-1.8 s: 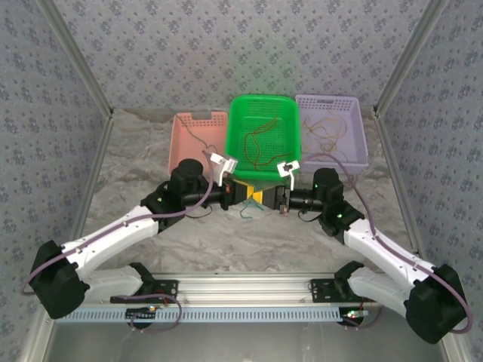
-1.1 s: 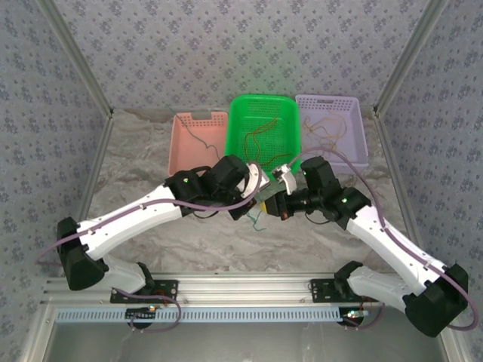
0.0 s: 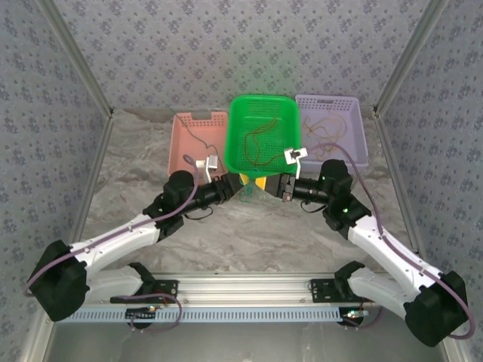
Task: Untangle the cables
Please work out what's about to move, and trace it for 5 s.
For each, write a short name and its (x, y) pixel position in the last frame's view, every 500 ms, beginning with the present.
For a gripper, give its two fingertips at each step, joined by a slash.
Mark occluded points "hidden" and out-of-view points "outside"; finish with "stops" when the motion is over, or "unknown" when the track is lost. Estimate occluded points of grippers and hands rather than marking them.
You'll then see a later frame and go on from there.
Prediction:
teal cable: (248, 189) (247, 188) (249, 188) (251, 193) (251, 197) (251, 185) (252, 173) (253, 169) (255, 173) (256, 182) (253, 191)
robot's left gripper: (244, 183)/(248, 179) (240, 182)/(243, 179) (249, 185)/(251, 184) (244, 188)/(244, 188) (241, 197)/(241, 197) (235, 192)/(235, 192) (243, 177)/(243, 177) (246, 175)/(246, 175) (249, 176)/(249, 176) (251, 178)/(251, 178) (247, 194)/(247, 194)
robot's right gripper: (257, 181)/(257, 181) (256, 181)/(256, 181) (255, 182)/(255, 182) (262, 187)/(262, 186) (275, 187)/(276, 186) (272, 191)/(281, 190) (258, 189)/(261, 192) (258, 177)/(259, 180) (257, 174)/(257, 175) (269, 171)/(269, 171) (277, 180)/(279, 178)

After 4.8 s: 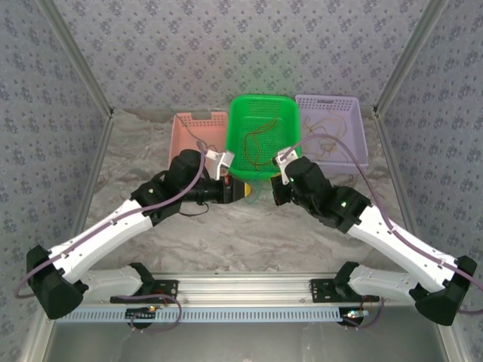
teal cable: (256, 191) (249, 191) (245, 184) (244, 181) (249, 181) (258, 185) (265, 196) (263, 190) (259, 179) (255, 169) (250, 177)
robot's left gripper: (249, 190)/(249, 190) (235, 191)/(235, 191) (229, 187)/(229, 187) (231, 183)/(231, 183) (234, 185)/(234, 185) (256, 203)/(256, 203) (263, 214)/(263, 214) (248, 202)/(248, 202) (243, 198)/(243, 198) (243, 190)/(243, 190) (242, 189)/(242, 189)
robot's right gripper: (276, 176)/(276, 176) (294, 176)/(309, 172) (276, 195)/(286, 194) (256, 187)/(267, 184) (268, 174)/(269, 174) (290, 146)/(290, 146) (288, 145)/(288, 144) (290, 150)/(290, 149) (293, 149)/(309, 147) (245, 196)/(258, 191) (249, 185)/(250, 185)

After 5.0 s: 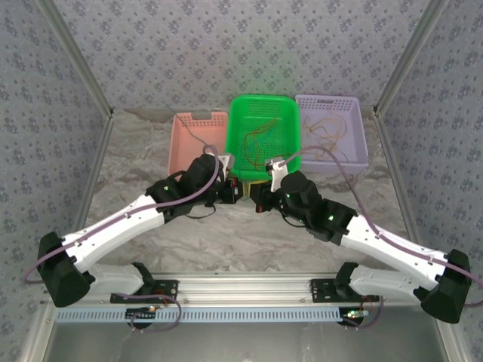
teal cable: (250, 177) (242, 154) (211, 132) (191, 135) (194, 145) stops
robot's left gripper: (242, 189)/(242, 189) (237, 177)/(237, 177) (218, 156)/(218, 156) (182, 139)/(182, 139) (193, 154)/(193, 154) (189, 159)/(195, 157) (161, 136)/(183, 129) (134, 178)/(160, 167) (126, 208)/(154, 198) (127, 196)/(154, 190) (133, 181)/(158, 177)
robot's right gripper: (250, 185)/(250, 185) (253, 198)/(254, 198) (260, 194)/(268, 203) (285, 174)/(300, 174) (246, 181)/(260, 176) (241, 180)/(256, 174) (255, 169)/(282, 159) (303, 166)/(335, 158) (330, 186)/(362, 188) (335, 192)/(363, 198) (324, 179)/(350, 181)

